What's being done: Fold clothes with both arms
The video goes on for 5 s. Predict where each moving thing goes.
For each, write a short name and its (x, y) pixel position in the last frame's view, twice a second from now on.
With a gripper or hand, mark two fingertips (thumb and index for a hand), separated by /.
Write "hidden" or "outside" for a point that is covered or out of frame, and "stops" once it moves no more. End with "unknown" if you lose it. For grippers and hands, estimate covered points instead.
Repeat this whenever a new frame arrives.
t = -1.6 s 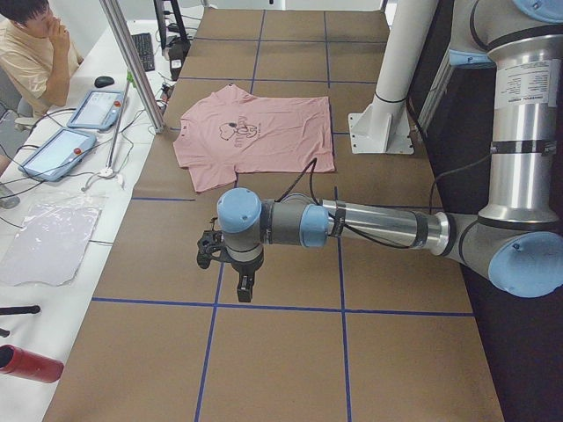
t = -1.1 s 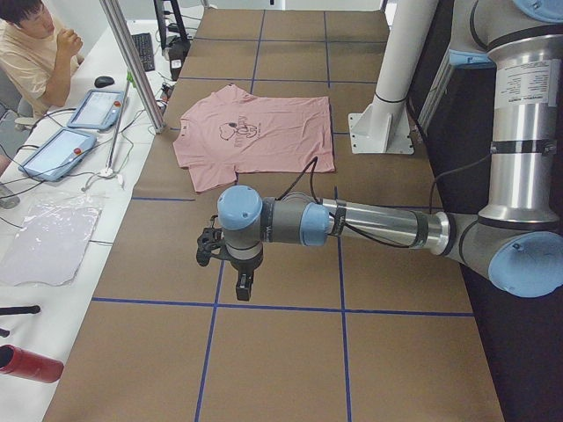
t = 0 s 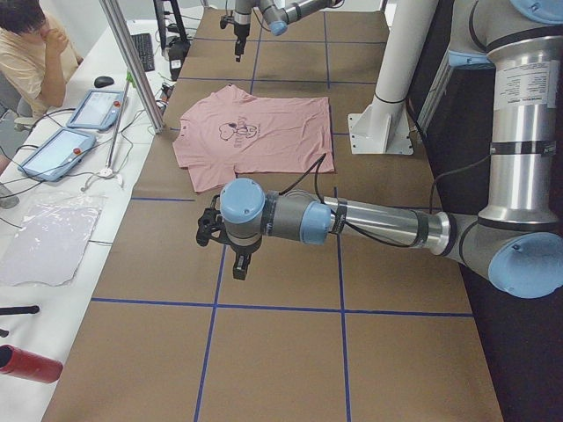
hand on the left: (46, 34)/(49, 30) (40, 28)/(44, 24) (35, 22)/(39, 19) (31, 21)/(34, 18) (28, 24)/(31, 20) (28, 23)/(31, 20) (28, 22)/(31, 19) (28, 22)/(32, 19) (28, 23)/(32, 20) (39, 37)/(44, 35) (52, 53)/(58, 54)
hand on the right: outside outside (59, 64)/(55, 73) (56, 64)/(51, 72) (51, 63)/(46, 69) (51, 62)/(45, 68) (51, 61)/(45, 67) (51, 60)/(45, 66) (53, 59)/(47, 65) (56, 59)/(53, 66) (60, 60)/(60, 68)
robot's left gripper: (243, 272)/(251, 241) (243, 266)/(251, 236) (242, 264)/(251, 234) (242, 264)/(251, 234) (242, 264)/(251, 233) (241, 263)/(250, 232) (241, 262)/(250, 232) (240, 260)/(249, 230) (230, 250)/(241, 221) (219, 200)/(229, 178) (210, 181)/(216, 165)
robot's right gripper: (240, 61)/(243, 53) (221, 82)/(227, 75) (223, 86)/(228, 81) (227, 89)/(232, 84) (229, 88)/(230, 87) (226, 88)/(226, 88) (219, 100)/(219, 99) (216, 107)/(216, 107) (214, 112)/(219, 106) (227, 97)/(234, 90) (246, 79)/(252, 74)

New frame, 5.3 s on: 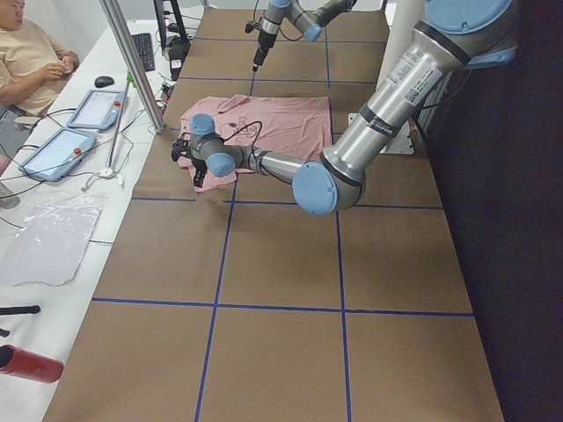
hand on the left: (62, 65)/(68, 68) (61, 63)/(68, 66) (59, 62)/(66, 65) (57, 60)/(64, 64) (54, 58)/(61, 63) (55, 59)/(62, 64) (59, 62)/(66, 67) (56, 61)/(63, 64) (51, 58)/(57, 60) (46, 55)/(51, 55) (45, 54)/(51, 55)
hand on the right: (63, 60)/(65, 69) (63, 59)/(65, 68) (62, 57)/(64, 66) (60, 56)/(63, 65) (60, 56)/(63, 64) (60, 56)/(63, 64) (60, 58)/(62, 65) (56, 54)/(57, 60) (51, 49)/(49, 52) (46, 44)/(42, 43) (35, 34)/(30, 32)
robot's left gripper: (201, 187)/(205, 173) (197, 195)/(200, 186) (194, 196)/(197, 188) (195, 194)/(197, 189) (199, 177)/(199, 177) (204, 147)/(204, 146) (196, 145)/(196, 145) (210, 137)/(212, 129) (237, 144)/(241, 129) (244, 148)/(247, 131) (244, 150)/(247, 132)
robot's right gripper: (254, 73)/(259, 68) (255, 73)/(260, 67) (254, 72)/(259, 66) (253, 71)/(258, 65) (251, 71)/(257, 66) (251, 71)/(256, 66) (251, 72)/(257, 66) (255, 78)/(261, 72) (279, 95)/(287, 90) (306, 101)/(314, 96) (317, 100)/(324, 94)

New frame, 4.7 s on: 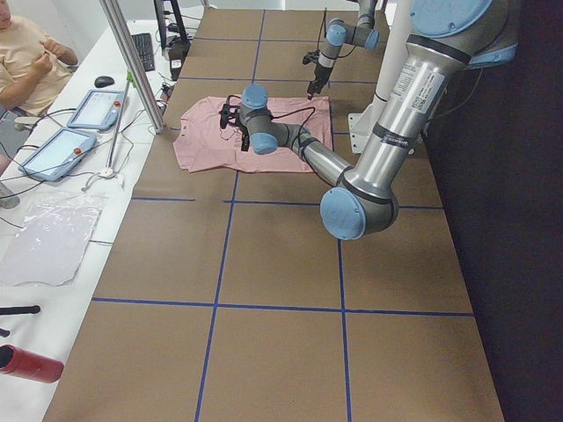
hand on the right: (44, 42)/(40, 40) (31, 31)/(25, 28) (19, 20)/(12, 16) stops
robot's left gripper: (244, 149)/(247, 132) (244, 150)/(247, 133) (244, 152)/(247, 134) (244, 152)/(247, 134) (249, 149)/(251, 130) (297, 147)/(294, 130) (331, 161)/(324, 147) (341, 171)/(334, 160) (340, 171)/(336, 165) (337, 164)/(337, 164) (343, 151)/(343, 151)
robot's right gripper: (310, 101)/(318, 95) (320, 101)/(327, 95) (322, 102)/(329, 97) (323, 102)/(327, 99) (325, 100)/(326, 100) (326, 97)/(326, 96) (326, 96)/(326, 96) (326, 96)/(326, 96) (325, 96)/(326, 96) (325, 96)/(325, 96) (335, 89)/(335, 89)

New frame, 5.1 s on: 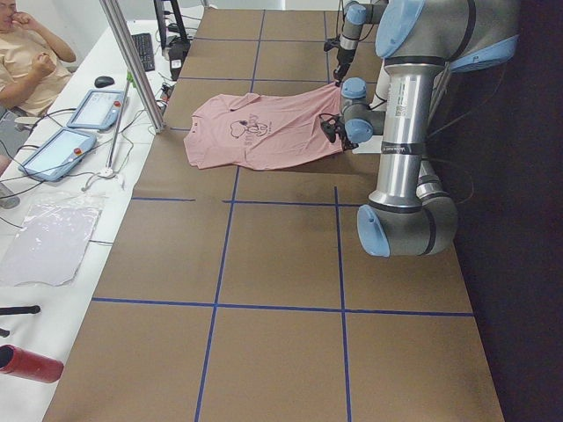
pink T-shirt: (265, 129) (270, 128) (256, 130) (249, 130) (244, 129) stops
hand on the right: (18, 20)/(12, 15) (16, 19)/(10, 14) (16, 21)/(10, 16) (16, 21)/(10, 17) (16, 21)/(10, 17) (17, 21)/(10, 16) (16, 20)/(10, 15) (20, 23)/(14, 19) (31, 31)/(25, 27) (34, 33)/(28, 29) (28, 28)/(22, 23)
robot's left gripper: (346, 148)/(346, 148) (343, 132)/(343, 132) (285, 137)/(285, 137) (237, 153)/(236, 153) (218, 155)/(218, 155) (210, 158)/(210, 158) (209, 157)/(208, 155) (209, 156)/(208, 147) (209, 157)/(208, 148) (206, 155)/(205, 146) (203, 156)/(202, 147)
robot's right gripper: (337, 87)/(337, 86) (327, 75)/(327, 75) (282, 82)/(282, 82) (246, 79)/(246, 79) (230, 85)/(230, 85) (225, 90)/(225, 90) (223, 91)/(226, 89) (235, 88)/(243, 83) (265, 90)/(273, 86) (272, 95)/(279, 91) (275, 97)/(281, 92)

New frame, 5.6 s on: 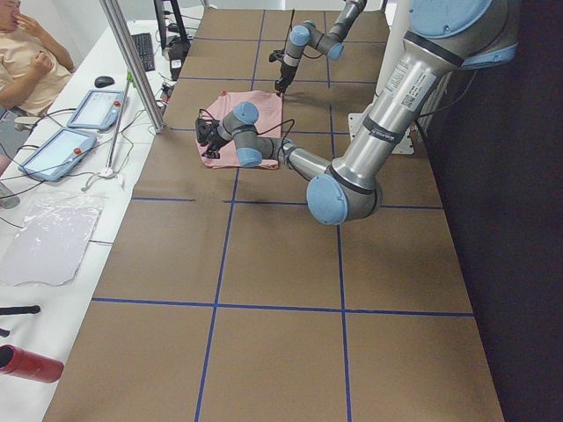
pink T-shirt: (241, 129) (242, 129) (259, 124) (286, 116) (295, 114) (303, 113) (309, 113) (309, 113) (308, 112) (306, 112) (302, 113)
hand on the right: (20, 22)/(14, 15) (21, 22)/(15, 14) (20, 22)/(14, 14) (18, 22)/(12, 13) (19, 20)/(13, 12) (19, 18)/(14, 11) (19, 17)/(15, 10) (20, 17)/(16, 10) (25, 20)/(20, 14) (32, 24)/(28, 19) (38, 27)/(34, 23)
robot's left gripper: (204, 156)/(203, 147) (204, 156)/(203, 147) (204, 153)/(203, 144) (221, 141)/(220, 131) (237, 140)/(235, 130) (279, 145)/(275, 135) (303, 151)/(298, 142) (304, 157)/(300, 149) (305, 158)/(301, 152) (303, 151)/(303, 151) (289, 151)/(289, 151)
robot's right gripper: (277, 97)/(282, 94) (281, 96)/(281, 95) (292, 87)/(292, 87) (342, 84)/(343, 83) (358, 88)/(361, 84) (314, 79)/(323, 74) (290, 80)/(299, 75) stops

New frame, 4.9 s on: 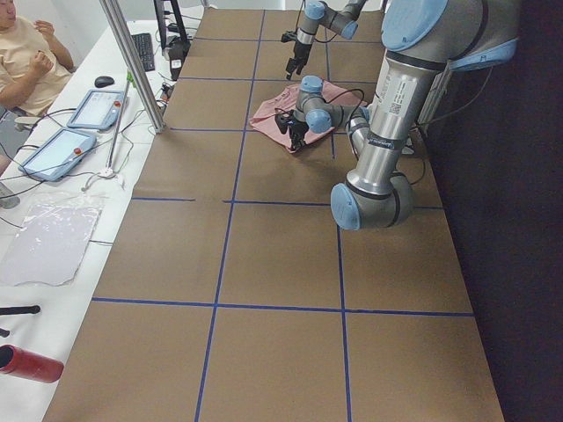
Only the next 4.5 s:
pink T-shirt: (304, 112) (287, 122) (270, 133) (258, 141) stops
hand on the right: (39, 27)/(34, 23) (35, 26)/(30, 21) (32, 25)/(26, 20) (29, 23)/(22, 18) stops
robot's left gripper: (292, 150)/(292, 150) (259, 156)/(259, 156) (207, 155)/(207, 155) (197, 154)/(196, 147) (211, 152)/(210, 144) (212, 151)/(211, 143) (213, 151)/(212, 143) (213, 150)/(212, 142) (244, 141)/(241, 133) (297, 151)/(292, 143)
robot's right gripper: (288, 81)/(297, 76) (287, 81)/(296, 77) (284, 83)/(293, 79) (281, 90)/(290, 87) (290, 113)/(298, 108) (297, 122)/(305, 116) (301, 124)/(306, 120) (305, 122)/(305, 122) (306, 118)/(306, 117) (306, 117)/(307, 117)

